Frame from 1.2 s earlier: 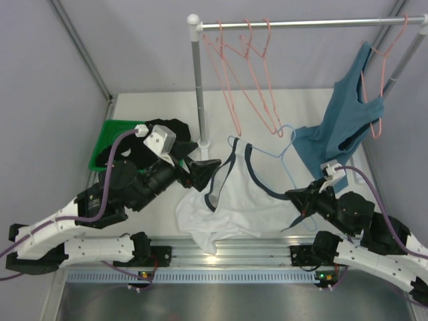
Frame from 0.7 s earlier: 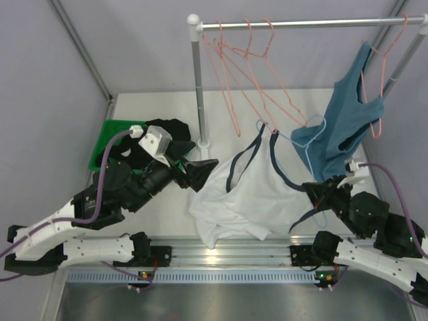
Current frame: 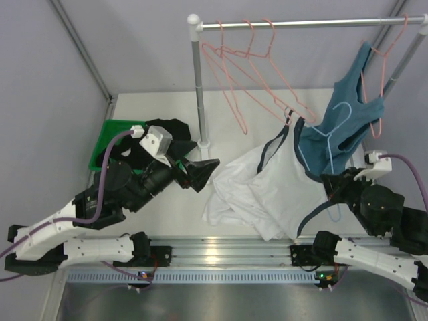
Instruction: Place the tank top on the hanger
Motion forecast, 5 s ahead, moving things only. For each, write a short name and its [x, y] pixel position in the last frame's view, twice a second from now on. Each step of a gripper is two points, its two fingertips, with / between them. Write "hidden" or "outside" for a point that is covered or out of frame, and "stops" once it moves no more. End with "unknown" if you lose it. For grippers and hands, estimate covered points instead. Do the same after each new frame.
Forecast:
white tank top with navy trim: [269, 186] [281, 175] [294, 156] [300, 144] [304, 135] [308, 130] [309, 128] [309, 132] stops
light blue hanger: [324, 150] [338, 136] [342, 116] [338, 92] [347, 76] [355, 68] [356, 67] [357, 73] stops
pink hanger: [226, 78] [226, 76] [226, 75] [226, 74] [226, 77] [227, 79] [225, 78] [222, 77] [220, 78] [219, 77] [217, 77]
pink hanger: [269, 74] [266, 75] [265, 77] [266, 77] [264, 78] [264, 78] [264, 77] [263, 78] stops
teal tank top: [341, 126] [345, 124] [347, 122] [347, 122] [348, 121] [350, 120] stops
robot's left gripper: [197, 143]/[218, 160] [198, 143]/[220, 160] [201, 143]/[222, 160] [207, 142]/[229, 160] [204, 139]/[225, 158] [202, 137]/[224, 157] [206, 137]/[228, 157] [208, 141]/[230, 161] [206, 142]/[228, 161] [206, 144]/[228, 163] [203, 151]/[226, 166]
robot's right gripper: [323, 173]/[324, 173] [337, 165]/[338, 165] [340, 139]/[341, 139] [333, 112]/[335, 112] [345, 98]/[346, 98] [354, 89]/[355, 89] [352, 84]/[353, 85] [348, 89]/[352, 90] [347, 90]/[362, 94] [348, 92]/[367, 95] [293, 137]/[307, 136]

